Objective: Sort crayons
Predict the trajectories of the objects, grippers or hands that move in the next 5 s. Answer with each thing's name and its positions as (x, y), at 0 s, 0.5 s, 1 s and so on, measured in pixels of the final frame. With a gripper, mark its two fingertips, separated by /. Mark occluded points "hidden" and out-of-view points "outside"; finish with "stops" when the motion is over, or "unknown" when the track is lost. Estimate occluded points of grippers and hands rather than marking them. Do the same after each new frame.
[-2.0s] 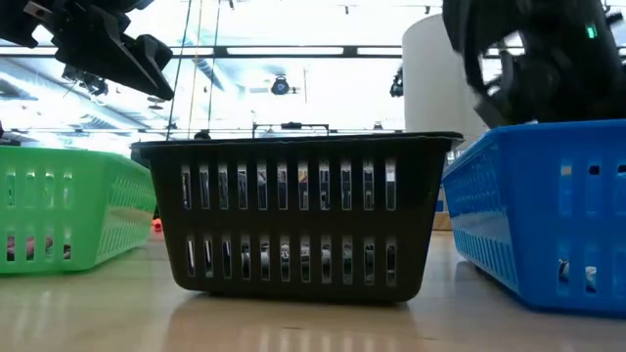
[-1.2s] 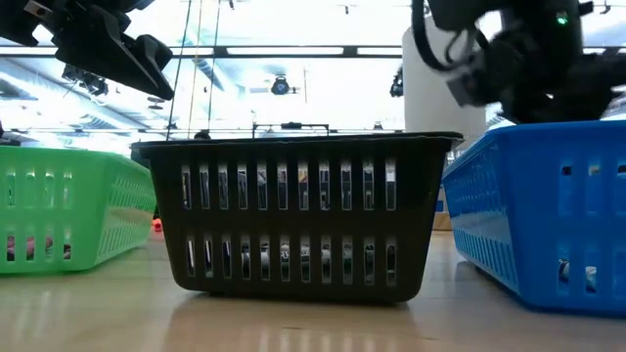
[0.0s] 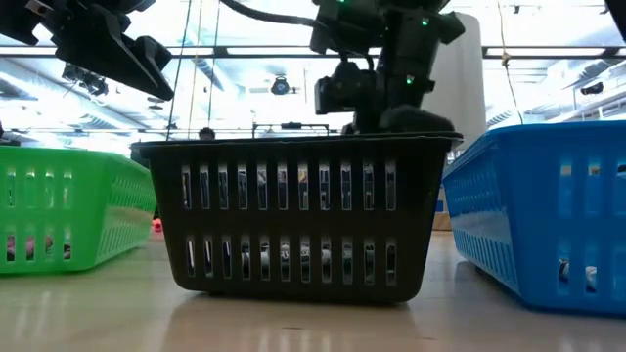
robot's right gripper: (367, 209)/(362, 206) (329, 196)/(333, 193) (331, 218)/(332, 216) (339, 232)/(338, 229) (351, 237)/(349, 236) (379, 245)/(379, 245) (404, 193)/(403, 194) (435, 139)/(434, 140) (473, 130)/(472, 130) (554, 138)/(552, 139) (615, 138)/(612, 139)

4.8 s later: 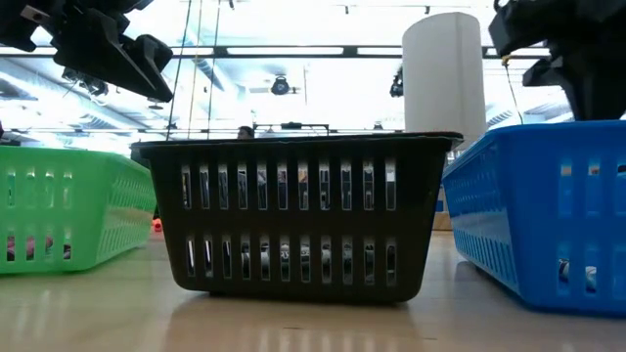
robot's left gripper: (170, 98)/(154, 94) (180, 90)/(165, 87) (180, 90)/(164, 87) (184, 85)/(169, 80) (184, 84)/(170, 78) (184, 85)/(170, 79) (182, 88)/(168, 82) stops
robot's right gripper: (599, 141)/(596, 142) (614, 164)/(611, 164) outside (487, 156)/(483, 157) (376, 206)/(378, 204) (336, 234)/(348, 229) (362, 248)/(370, 242) (372, 251)/(372, 250) (373, 242)/(374, 241) (389, 159)/(388, 160) (536, 126)/(527, 131)

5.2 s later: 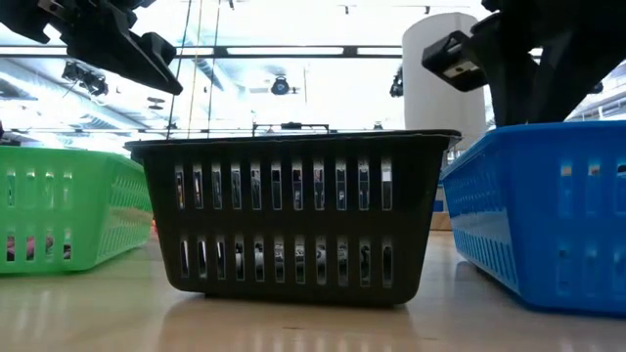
robot's left gripper: (180, 90)/(166, 84) (180, 90)/(166, 84) (180, 90)/(166, 84) (180, 90)/(166, 84) (180, 91)/(165, 86) (179, 91)/(165, 86) (179, 91)/(165, 86) (179, 91)/(165, 86) (184, 84)/(171, 77) (186, 89)/(172, 81) (186, 126)/(172, 122)
robot's right gripper: (536, 138)/(514, 142) (482, 153)/(457, 153) (487, 205)/(463, 202) (482, 229)/(459, 227) (481, 254)/(465, 252) (435, 242)/(430, 241) (413, 165)/(408, 165) (512, 126)/(503, 127) (555, 165)/(525, 162) (464, 136)/(434, 129) (372, 154)/(357, 148)

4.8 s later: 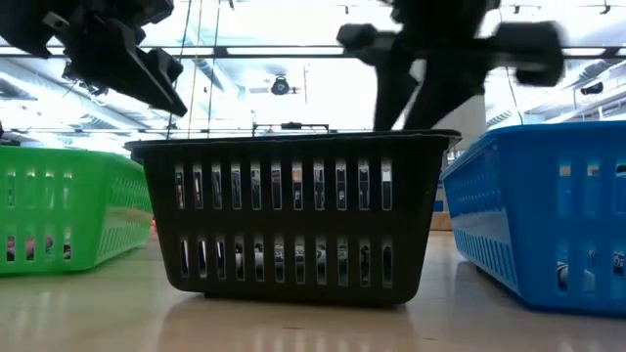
robot's left gripper: (185, 112)/(171, 107) (190, 137)/(177, 135) (204, 134)/(194, 131) (214, 121)/(204, 118) (211, 124)/(201, 121) (230, 177)/(229, 178) (254, 204)/(255, 207) (257, 231)/(258, 233) (255, 236)/(255, 236) (265, 203)/(265, 203) (310, 137)/(310, 136)
robot's right gripper: (404, 149)/(384, 142) (338, 177)/(327, 171) (314, 200)/(305, 193) (317, 211)/(309, 206) (323, 240)/(314, 236) (305, 204)/(301, 200) (305, 193)/(302, 186) (297, 176)/(295, 168) (313, 169)/(311, 160) (340, 117)/(340, 118) (388, 130)/(390, 129)

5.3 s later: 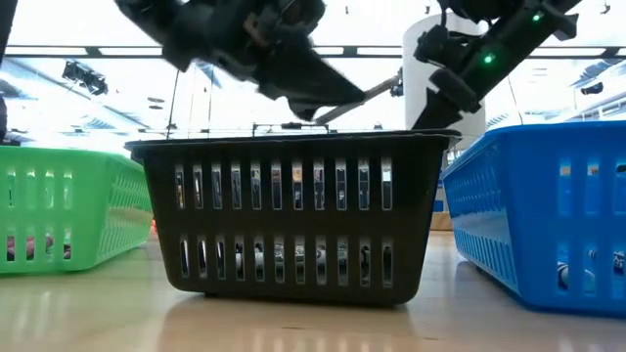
gray-brown crayon: (358, 100) (470, 104) (554, 96) hidden hidden hidden hidden hidden hidden hidden hidden
black plastic basket: (291, 216) (291, 216) (291, 216) (291, 216) (280, 216) (275, 215) (283, 215) stops
blue plastic basket: (548, 214) (548, 214) (548, 214) (548, 214) (542, 209) (538, 206) (542, 211) stops
robot's left gripper: (362, 98)/(362, 97) (473, 99)/(473, 98) (578, 82)/(578, 81) (610, 105)/(609, 107) (569, 189)/(564, 194) (597, 155)/(571, 187) (565, 151)/(544, 184) (468, 77)/(451, 92) (362, 172)/(356, 176) (315, 198)/(315, 202) (291, 217)/(300, 217)
robot's right gripper: (407, 141)/(409, 140) (410, 125)/(413, 125) (411, 128)/(414, 128) (411, 127)/(414, 128) (411, 127)/(414, 128) (411, 127)/(414, 128) (411, 127)/(414, 128) (412, 128)/(415, 128) (415, 131)/(416, 133) (411, 126)/(414, 129) (402, 111)/(405, 114)

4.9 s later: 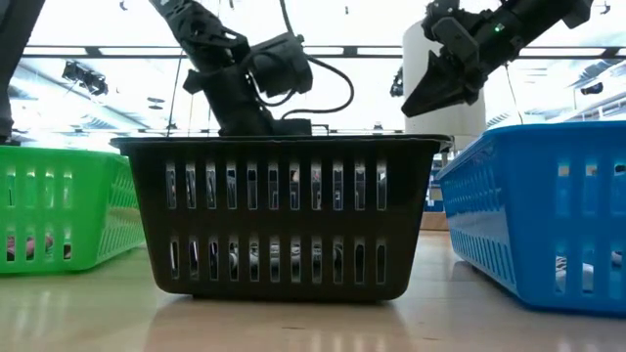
dark red crayon: hidden hidden hidden hidden hidden hidden (164, 96) (112, 108) hidden hidden hidden
robot's left gripper: (286, 219)/(294, 220) (297, 212)/(307, 212) (287, 233)/(298, 236) (272, 242)/(272, 242) (268, 194)/(268, 194) (242, 100)/(241, 99) (149, 98)/(146, 97) (115, 115)/(112, 115) (78, 153)/(74, 154) (89, 169)/(60, 173) (136, 95)/(92, 98)
robot's right gripper: (402, 112)/(405, 115) (399, 107)/(402, 110) (399, 112)/(402, 115) (399, 111)/(401, 114) (402, 115)/(405, 118) (439, 193)/(445, 193) (441, 230)/(448, 230) (442, 236)/(449, 235) stops

